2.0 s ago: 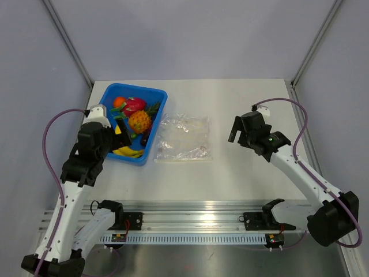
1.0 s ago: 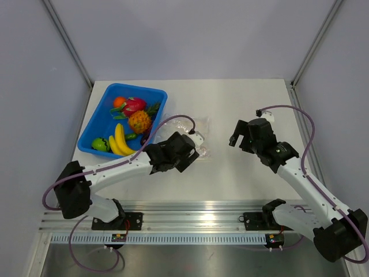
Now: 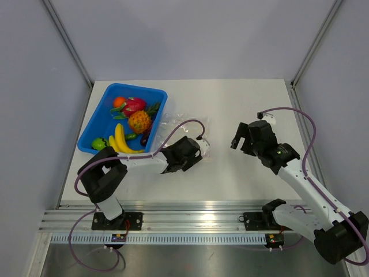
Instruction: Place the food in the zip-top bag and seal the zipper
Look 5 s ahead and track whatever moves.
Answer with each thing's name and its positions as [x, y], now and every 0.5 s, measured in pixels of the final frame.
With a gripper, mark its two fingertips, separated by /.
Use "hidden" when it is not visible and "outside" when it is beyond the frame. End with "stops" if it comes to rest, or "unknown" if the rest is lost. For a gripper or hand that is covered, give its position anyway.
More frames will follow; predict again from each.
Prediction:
clear polka-dot zip-top bag: [183, 138] [183, 137] [183, 136] [183, 136] [183, 134] [184, 130] [184, 131] [184, 130] [185, 127] stops
robot's left gripper: [177, 149]/[186, 160] [180, 154]/[180, 155] [177, 142]/[184, 150] [172, 148]/[179, 162] [175, 150]/[177, 153] [185, 137]/[185, 137] [174, 144]/[181, 158] [176, 144]/[179, 150] [180, 145]/[180, 145] [176, 138]/[179, 141] [167, 125]/[175, 132]
robot's right gripper: [233, 142]/[252, 148] [233, 142]/[252, 148] [232, 145]/[251, 151] [231, 146]/[250, 152] [231, 146]/[249, 152] [228, 147]/[246, 153] [227, 148]/[245, 154] [227, 148]/[245, 154] [227, 149]/[245, 154] [208, 157]/[224, 163] [204, 142]/[216, 148]

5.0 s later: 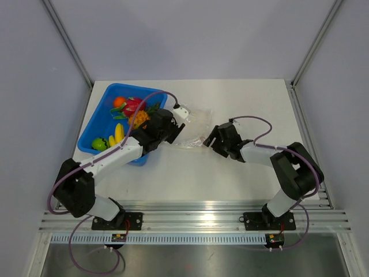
clear polka-dot zip-top bag: [187, 126] [189, 126] [190, 125] [191, 135] [190, 137] [194, 134] [198, 134] [199, 133] [203, 140] stops
robot's left gripper: [168, 126]/[175, 133] [163, 127]/[174, 135] [170, 138]/[178, 151] [184, 142]/[189, 155] [190, 152]/[195, 165] [189, 148]/[194, 156] [190, 148]/[190, 148] [202, 133]/[202, 133] [208, 144]/[208, 144] [211, 138]/[211, 138] [209, 136]/[209, 136]
robot's right gripper: [204, 143]/[216, 150] [206, 142]/[206, 142] [212, 125]/[212, 125] [212, 138]/[212, 138] [211, 137]/[211, 137] [211, 138]/[211, 138] [211, 138]/[211, 138] [215, 129]/[228, 135] [228, 128]/[241, 133] [215, 137]/[227, 142] [215, 138]/[217, 139]

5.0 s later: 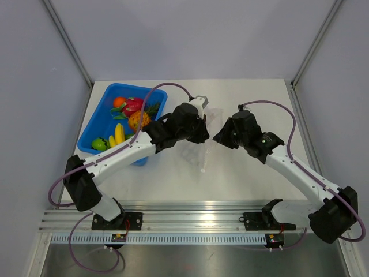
clear polka-dot zip-top bag: [202, 140] [212, 130] [217, 129] [208, 141] stops
yellow banana bunch: [122, 144] [122, 144] [122, 144] [122, 144] [122, 144] [122, 144] [122, 144] [122, 144] [122, 145] [123, 146] [116, 138]
robot's left gripper: [209, 136]/[209, 136] [199, 129]/[199, 129] [201, 133]/[201, 133] [184, 140]/[187, 141] [167, 132]/[178, 134] [127, 115]/[140, 112] [113, 128]/[128, 124] [116, 139]/[128, 136] [113, 139]/[126, 136] [116, 140]/[123, 138] [103, 126]/[110, 124]
robot's right gripper: [214, 138]/[218, 139] [232, 126]/[232, 126] [236, 127]/[236, 127] [210, 135]/[210, 135] [201, 134]/[201, 134] [199, 132]/[199, 132] [198, 131]/[198, 131] [198, 133]/[198, 133] [197, 134]/[197, 134] [196, 134]/[196, 134] [193, 136]/[193, 136]

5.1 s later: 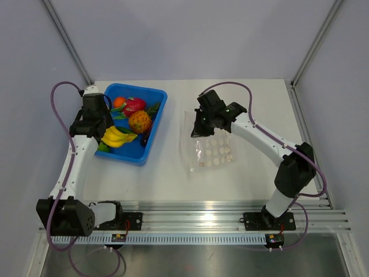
clear polka-dot zip-top bag: [206, 144] [196, 141] [185, 141] [177, 142] [176, 143] [172, 144] [163, 144] [165, 141] [171, 134] [174, 132] [175, 131]
yellow banana bunch: [114, 136] [119, 124] [139, 123] [139, 125] [141, 127] [145, 131] [145, 132] [148, 129] [155, 126] [161, 126] [166, 131]
robot's left gripper: [99, 123]/[106, 120] [102, 112]/[110, 110] [124, 109]/[133, 109] [125, 109]/[134, 109] [136, 113]/[144, 114] [139, 120]/[147, 120] [132, 119]/[140, 118] [136, 120]/[143, 119] [142, 123]/[149, 121] [149, 123]/[155, 121] [152, 134]/[165, 133]
robot's right gripper: [193, 136]/[193, 136] [180, 132]/[180, 132] [169, 132]/[169, 132] [160, 132]/[160, 132] [154, 132]/[154, 132] [149, 130]/[149, 130] [140, 127]/[140, 127] [144, 124]/[144, 124] [149, 121]/[149, 121] stops

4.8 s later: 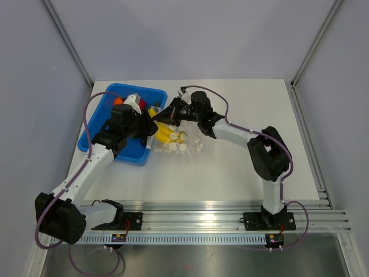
clear polka-dot zip-top bag: [175, 132] [174, 128] [172, 126] [172, 125] [171, 126] [174, 125] [174, 125] [173, 126] [180, 133] [194, 140] [193, 142]
yellow banana bunch: [164, 130] [170, 132] [167, 132] [167, 132] [166, 132] [169, 131] [169, 131] [171, 131] [187, 138] [203, 147] [203, 149]
robot's left gripper: [151, 129]/[159, 127] [146, 128]/[164, 129] [138, 133]/[150, 132] [141, 138]/[150, 136] [141, 136]/[148, 134] [141, 138]/[149, 134] [148, 137]/[154, 134] [151, 130]/[151, 130] [164, 130]/[164, 130] [175, 141]/[175, 141] [160, 134]/[170, 134]
robot's right gripper: [153, 119]/[153, 119] [149, 120]/[149, 120] [153, 117]/[153, 117] [158, 111]/[158, 111] [158, 111]/[158, 111] [158, 110]/[158, 110] [158, 109]/[158, 109] [160, 115]/[160, 115] [191, 114]/[191, 114] [201, 128]/[201, 128] [200, 129]/[200, 129]

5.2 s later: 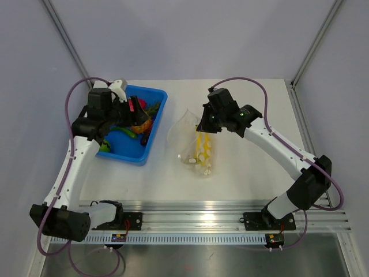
green chili pepper: [123, 130] [123, 130] [123, 130] [123, 130] [122, 130] [117, 133] [114, 112] [151, 111] [175, 132] [184, 150] [191, 151]
robot's left gripper: [135, 118]/[149, 117] [121, 121]/[136, 113] [116, 141]/[131, 136] [112, 134]/[124, 125] [114, 138]/[124, 128] [117, 136]/[120, 133] [103, 111]/[107, 107] [152, 113]/[157, 112] [174, 131]/[178, 131] [171, 140]/[186, 138] [146, 124]/[162, 122]
robot's right gripper: [198, 129]/[198, 129] [197, 130]/[197, 130] [195, 131]/[195, 131] [194, 133]/[194, 133] [193, 134]/[193, 134] [194, 135]/[194, 135] [193, 135]/[193, 135] [190, 134]/[190, 134] [188, 132]/[188, 132] stops

